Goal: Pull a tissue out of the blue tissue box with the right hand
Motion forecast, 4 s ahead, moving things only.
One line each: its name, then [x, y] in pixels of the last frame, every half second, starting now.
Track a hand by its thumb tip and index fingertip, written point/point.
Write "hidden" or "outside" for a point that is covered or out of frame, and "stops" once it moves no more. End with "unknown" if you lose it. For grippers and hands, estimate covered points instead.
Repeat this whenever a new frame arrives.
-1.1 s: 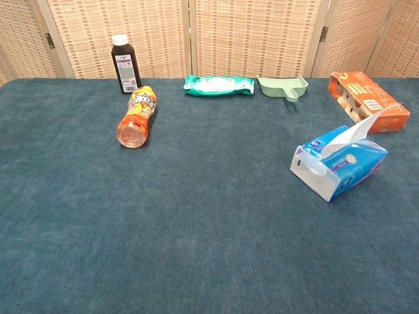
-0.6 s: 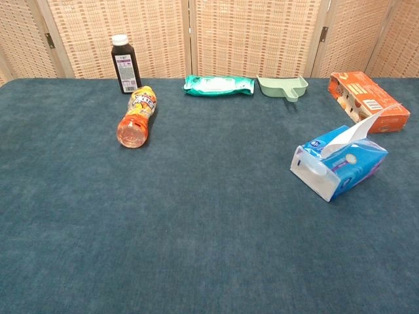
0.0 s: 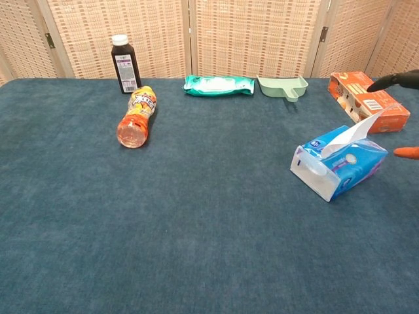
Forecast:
white tissue: [351, 135] [349, 137] [352, 133] [377, 105] [394, 168] [401, 220] [405, 228] [400, 225] [390, 226]
right robot hand: [395, 152]/[368, 90] [353, 141]/[353, 128] [361, 128]/[368, 122] outside outside outside outside outside outside

